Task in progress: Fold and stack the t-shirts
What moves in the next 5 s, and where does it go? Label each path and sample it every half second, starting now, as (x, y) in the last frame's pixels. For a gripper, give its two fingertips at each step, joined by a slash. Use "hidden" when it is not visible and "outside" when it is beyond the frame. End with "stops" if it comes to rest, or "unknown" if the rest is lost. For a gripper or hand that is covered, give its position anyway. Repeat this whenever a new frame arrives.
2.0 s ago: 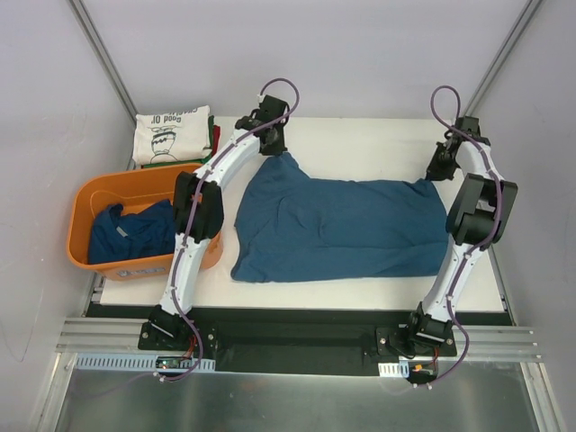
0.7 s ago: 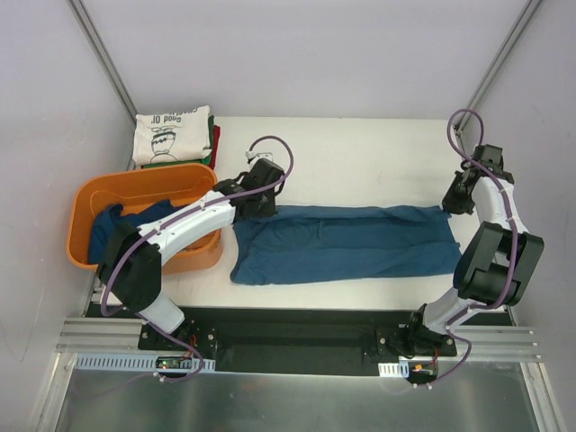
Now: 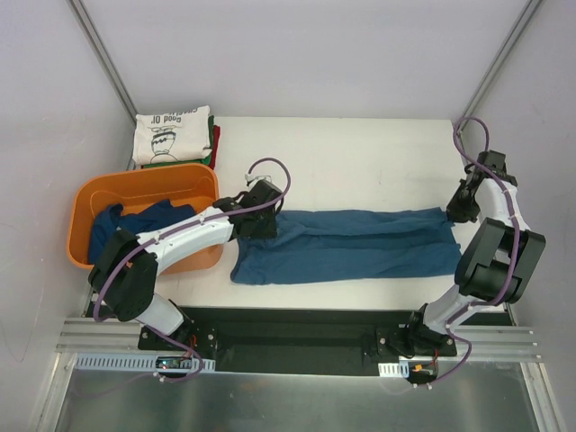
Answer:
robot's left gripper: (264, 233)/(273, 233) (266, 225)/(297, 226) (272, 232)/(299, 229) (281, 244)/(286, 243) (284, 252)/(285, 252) (287, 273)/(296, 276) (277, 264)/(302, 275) (277, 242)/(304, 243) (298, 258)/(322, 264) (310, 263)/(334, 273) (283, 248)/(311, 253)
robot's right gripper: (451, 220)/(452, 220) (413, 203)/(439, 217) (383, 195)/(406, 204) (386, 197)/(410, 207) (388, 197)/(412, 207) stops

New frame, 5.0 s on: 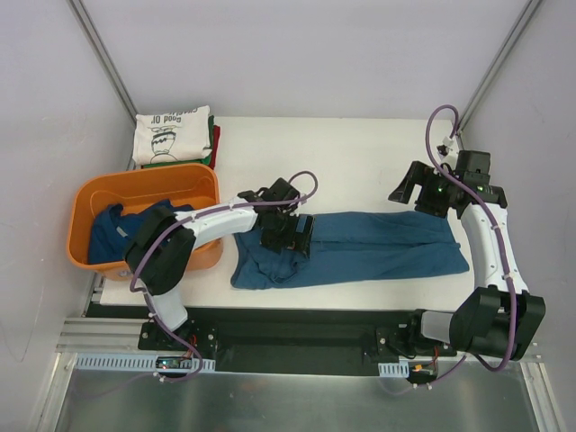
teal-blue t-shirt: (346, 248) (344, 251) (343, 252) (341, 252) (339, 252) (338, 253) (338, 253) (340, 252) (356, 234) (348, 242) (340, 249)
robot's left gripper: (282, 251)/(309, 256) (261, 273)/(290, 277) (245, 282)/(276, 285) (239, 245)/(272, 244) (249, 239)/(281, 237) (253, 240)/(284, 239) (259, 247)/(289, 248) (269, 245)/(298, 243) (303, 183)/(326, 176) (323, 143)/(339, 133) (325, 152)/(348, 150)
robot's right gripper: (390, 197)/(415, 207) (391, 197)/(416, 207) (364, 204)/(389, 209) (291, 244)/(309, 243) (297, 254)/(307, 255) (307, 263)/(308, 263) (309, 260)/(328, 259) (353, 220)/(379, 232) (378, 224)/(400, 242) (331, 269)/(354, 279) (346, 194)/(370, 203)

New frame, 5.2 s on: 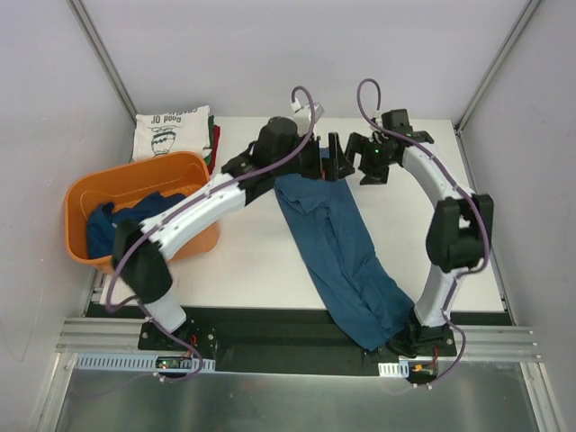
teal-blue t-shirt: (340, 249) (342, 249) (362, 230) (369, 218) (368, 216) (363, 217) (354, 220) (353, 220) (353, 220) (352, 221) (350, 226)
robot's left gripper: (324, 163)/(351, 167) (293, 217)/(322, 218) (322, 205)/(348, 207) (332, 202)/(355, 203) (301, 207)/(328, 210) (291, 222)/(318, 226) (283, 229)/(309, 233) (288, 278)/(312, 286) (301, 294)/(316, 299) (313, 295)/(314, 296) (303, 296)/(304, 296)
robot's right gripper: (336, 174)/(360, 183) (303, 173)/(326, 178) (352, 151)/(371, 164) (365, 136)/(384, 150) (354, 199)/(383, 204) (345, 229)/(374, 232) (330, 232)/(359, 236) (360, 282)/(390, 290) (366, 305)/(386, 314) (371, 308)/(372, 308) (367, 319)/(367, 319)

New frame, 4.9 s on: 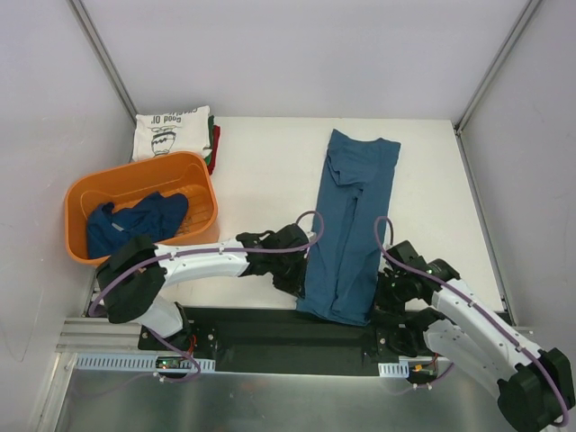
teal-blue t-shirt: (349, 229) (354, 203) (357, 193) (356, 192) (356, 192) (356, 191) (355, 189) (354, 184) stops
robot's left gripper: (304, 296)/(304, 296) (321, 238)/(322, 239) (334, 193)/(334, 193) (335, 185)/(336, 185) (325, 187)/(340, 187) (301, 181)/(328, 181) (287, 202)/(314, 202) (289, 205)/(316, 205) (301, 216)/(322, 216) (315, 223)/(319, 223) (320, 224)/(321, 224)
robot's right gripper: (367, 319)/(367, 319) (372, 267)/(372, 267) (386, 215)/(386, 215) (385, 198)/(385, 198) (377, 192)/(392, 201) (364, 192)/(390, 201) (336, 187)/(361, 192) (336, 175)/(361, 178) (376, 212)/(402, 224) (377, 224)/(401, 238) (377, 237)/(396, 248)

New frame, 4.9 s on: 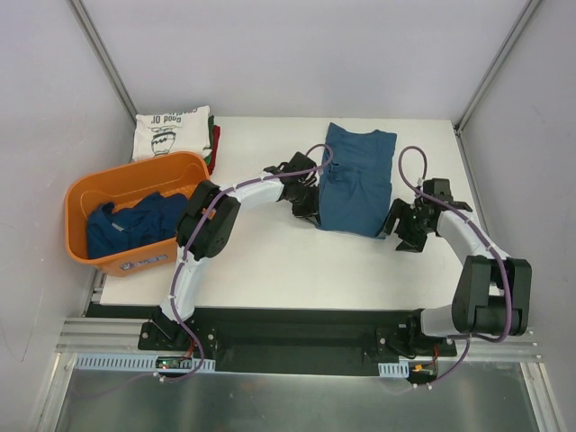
teal-blue t-shirt: (356, 182) (356, 182) (354, 185) (337, 212) (329, 219) (325, 215) (329, 212) (329, 212) (329, 212) (329, 202) (326, 203)
robot's left gripper: (320, 224)/(321, 224) (320, 224)/(321, 224) (316, 226)/(316, 226) (291, 233)/(292, 233) (294, 208)/(294, 208) (297, 182)/(298, 182) (306, 177)/(312, 176) (296, 181)/(322, 179) (296, 219)/(320, 219) (291, 224)/(315, 221) (298, 184)/(322, 184)
robot's right gripper: (377, 236)/(396, 247) (378, 235)/(387, 240) (379, 239)/(379, 239) (369, 261)/(369, 261) (369, 233)/(369, 233) (368, 204)/(368, 204) (372, 194)/(374, 195) (355, 185)/(374, 200) (319, 179)/(337, 193) (315, 164)/(331, 178) (333, 172)/(351, 184)

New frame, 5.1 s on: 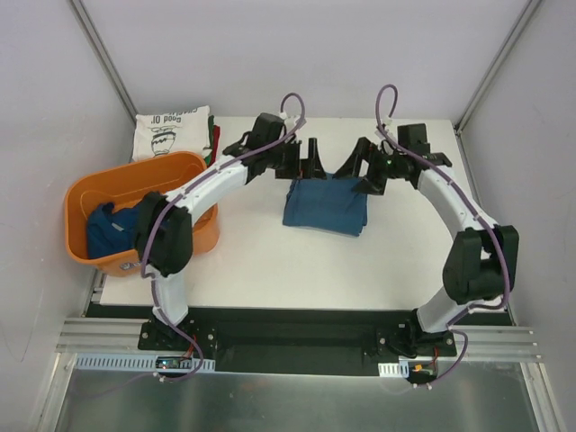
teal-blue t-shirt: (326, 203) (324, 202) (319, 198) (319, 197) (319, 197) (321, 198) (315, 194) (270, 158) (224, 114) (208, 110) (191, 115)
robot's left gripper: (303, 177)/(326, 177) (309, 182)/(332, 180) (301, 177)/(323, 173) (282, 167)/(308, 164) (272, 199)/(298, 196) (289, 193)/(302, 192) (296, 192)/(296, 192) (252, 145)/(253, 145) (207, 96)/(209, 96) (187, 96)/(188, 96) (175, 105)/(176, 105)
robot's right gripper: (334, 178)/(352, 190) (335, 200)/(351, 216) (341, 209)/(357, 225) (350, 192)/(371, 205) (353, 194)/(375, 206) (355, 200)/(378, 212) (367, 202)/(391, 214) (377, 199)/(404, 210) (382, 200)/(410, 210) (383, 201)/(411, 211) (382, 205)/(410, 214)

